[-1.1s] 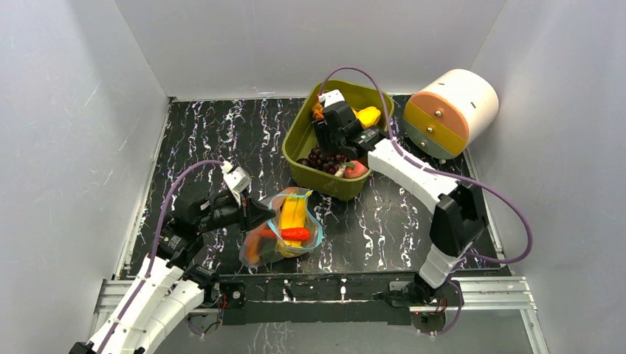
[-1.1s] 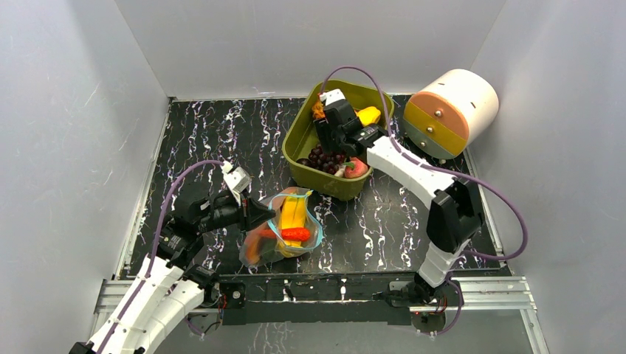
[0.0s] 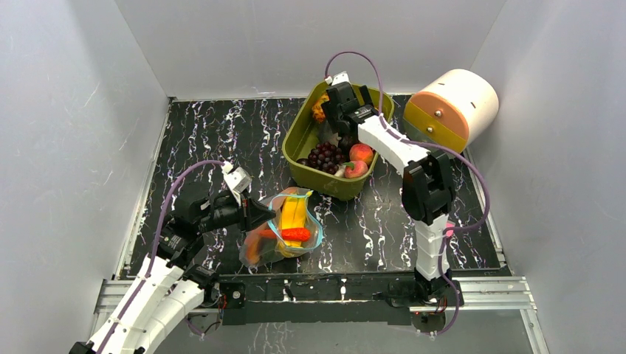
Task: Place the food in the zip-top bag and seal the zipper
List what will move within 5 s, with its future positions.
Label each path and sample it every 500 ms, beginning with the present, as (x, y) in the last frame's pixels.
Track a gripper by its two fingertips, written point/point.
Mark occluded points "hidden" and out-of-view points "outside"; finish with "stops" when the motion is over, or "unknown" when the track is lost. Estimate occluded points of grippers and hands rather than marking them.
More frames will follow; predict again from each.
robot's right gripper: (342, 122)/(367, 112) (355, 122)/(378, 111) (356, 121)/(378, 110) (353, 123)/(376, 113) (358, 122)/(370, 117) (358, 124)/(370, 118) (365, 122)/(367, 121) (360, 121)/(371, 118) (352, 118)/(374, 119) (354, 110)/(376, 113) (357, 114)/(372, 116)

